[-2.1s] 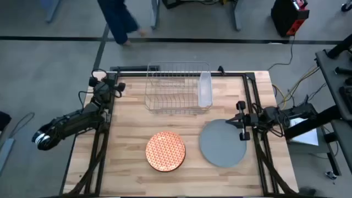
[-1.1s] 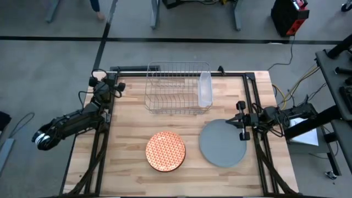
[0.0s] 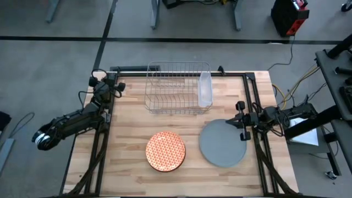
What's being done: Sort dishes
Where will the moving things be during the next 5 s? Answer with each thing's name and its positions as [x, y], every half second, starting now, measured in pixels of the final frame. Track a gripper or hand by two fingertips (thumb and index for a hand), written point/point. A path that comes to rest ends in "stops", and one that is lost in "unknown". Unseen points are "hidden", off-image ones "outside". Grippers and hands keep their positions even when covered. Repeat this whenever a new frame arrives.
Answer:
robot's left gripper: [109, 73]/[109, 73] [109, 73]/[109, 73] [110, 73]/[110, 73] [126, 73]/[126, 73] [137, 85]/[137, 85] [142, 93]/[142, 93] [158, 102]/[158, 102] [164, 117]/[164, 117] [166, 120]/[166, 120] [167, 115]/[167, 115] [167, 115]/[167, 115]
robot's right gripper: [226, 121]/[226, 121] [227, 120]/[227, 120] [226, 111]/[226, 111] [226, 106]/[226, 106] [227, 103]/[227, 103] [226, 104]/[226, 104] [223, 103]/[223, 103] [226, 116]/[226, 116] [225, 120]/[225, 120] [222, 122]/[224, 116] [218, 119]/[219, 115]

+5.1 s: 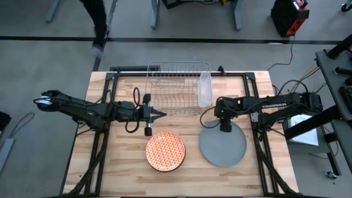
gray plate: [223, 143] [223, 143] [222, 143] [221, 141] [214, 133] [207, 122] [203, 115] [203, 118] [203, 124] [195, 116] [183, 97]
robot's left gripper: [167, 115]/[167, 115] [166, 116]/[166, 116] [166, 116]/[166, 116] [167, 115]/[167, 115] [168, 114]/[168, 114] [178, 113]/[178, 119] [184, 107]/[188, 117] [184, 106]/[188, 114] [186, 113]/[187, 115] [183, 109]/[183, 109] [159, 88]/[159, 88]
robot's right gripper: [218, 120]/[218, 115] [219, 124]/[219, 119] [218, 120]/[218, 120] [219, 118]/[219, 117] [215, 112]/[215, 112] [214, 100]/[214, 100] [212, 95]/[212, 95] [208, 101]/[208, 101] [201, 106]/[201, 106] [210, 93]/[210, 93] [216, 90]/[217, 85]

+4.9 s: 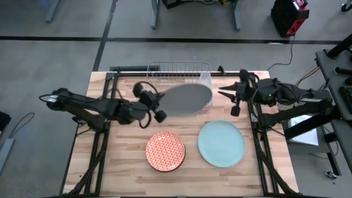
gray plate: [185, 100] [174, 87] [172, 84] [174, 77] [172, 77] [168, 80] [164, 83] [160, 84] [155, 85] stops
human hand: outside outside outside [207, 196]/[196, 189] [198, 194]/[186, 187] [188, 194]/[176, 186] [184, 194]/[171, 184] [189, 194]/[177, 186] [199, 196]/[191, 191] outside outside
robot's left gripper: [163, 92]/[163, 92] [152, 82]/[152, 82] [150, 81]/[151, 82] [139, 73]/[144, 78] [123, 62]/[129, 69] [121, 62]/[127, 69] [122, 64]/[128, 70] [122, 65]/[129, 71] [125, 67]/[131, 74] [147, 96]/[150, 103] [150, 130]/[151, 137]
robot's right gripper: [218, 91]/[218, 88] [200, 81]/[201, 72] [184, 75]/[184, 73] [182, 58]/[182, 58] [175, 61]/[174, 61] [170, 67]/[170, 67] [169, 69]/[167, 68] [164, 65]/[161, 60] [171, 58]/[169, 51] [194, 81]/[193, 78] [198, 110]/[197, 107]

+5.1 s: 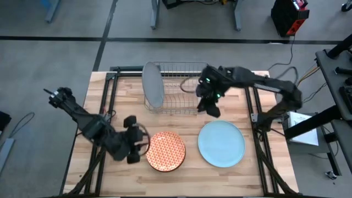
light blue plate: [221, 144] [221, 144] [221, 144] [221, 144] [214, 151] [212, 152] [212, 152] [212, 152] [212, 153] [212, 152] [211, 148]
robot's left gripper: [148, 136]/[149, 143] [150, 150]/[151, 157] [168, 151]/[168, 158] [175, 142]/[176, 149] [181, 136]/[182, 143] [186, 144]/[186, 151] [187, 142]/[187, 148] [187, 141]/[188, 147] [193, 145]/[194, 152] [196, 145]/[196, 151] [195, 134]/[198, 140]
robot's right gripper: [198, 111]/[198, 109] [213, 122]/[213, 120] [232, 122]/[235, 120] [222, 132]/[224, 130] [210, 139]/[210, 139] [222, 133]/[222, 133] [226, 132]/[228, 128] [224, 136]/[227, 131] [221, 135]/[222, 133] [220, 131]/[220, 131] [217, 124]/[217, 124]

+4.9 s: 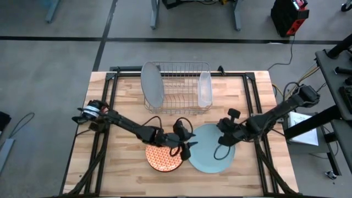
light blue plate: [211, 148] [211, 147] [213, 147] [214, 146] [212, 142] [211, 137] [211, 131] [201, 118] [184, 97] [173, 82] [165, 72]
robot's left gripper: [195, 136]/[197, 142] [195, 127]/[199, 135] [196, 129]/[199, 137] [196, 128]/[199, 136] [199, 131]/[200, 134] [201, 129]/[201, 130] [199, 125]/[199, 125] [193, 115]/[193, 115] [170, 96]/[170, 96] [161, 80]/[161, 81] [155, 74]/[155, 75]
robot's right gripper: [217, 124]/[217, 124] [217, 125]/[217, 125] [217, 124]/[217, 124] [217, 125]/[217, 125] [217, 122]/[217, 122] [218, 123]/[219, 121] [225, 126]/[227, 116] [225, 116]/[228, 106] [228, 110]/[231, 100] [224, 105]/[227, 96] [217, 107]/[220, 98]

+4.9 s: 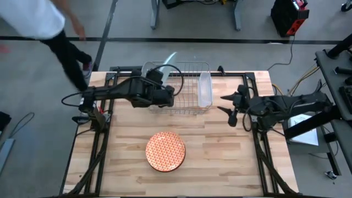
light blue plate: [166, 72] [163, 74] [164, 77] [164, 80] [163, 82] [161, 83] [158, 84] stops
robot's left gripper: [156, 75]/[156, 75] [155, 77]/[155, 77] [156, 79]/[156, 79] [156, 80]/[157, 81] [156, 83]/[156, 84] [155, 83]/[158, 84] [154, 82]/[160, 84] [160, 94]/[166, 99] [156, 144]/[158, 150] [150, 148]/[152, 153] [148, 148]/[150, 153]
robot's right gripper: [217, 106]/[220, 98] [218, 108]/[220, 100] [218, 108]/[220, 100] [218, 108]/[221, 100] [218, 108]/[221, 100] [218, 108]/[221, 100] [218, 108]/[221, 100] [218, 113]/[220, 104] [210, 130]/[210, 123] [198, 141]/[199, 135] [189, 146]/[192, 142]

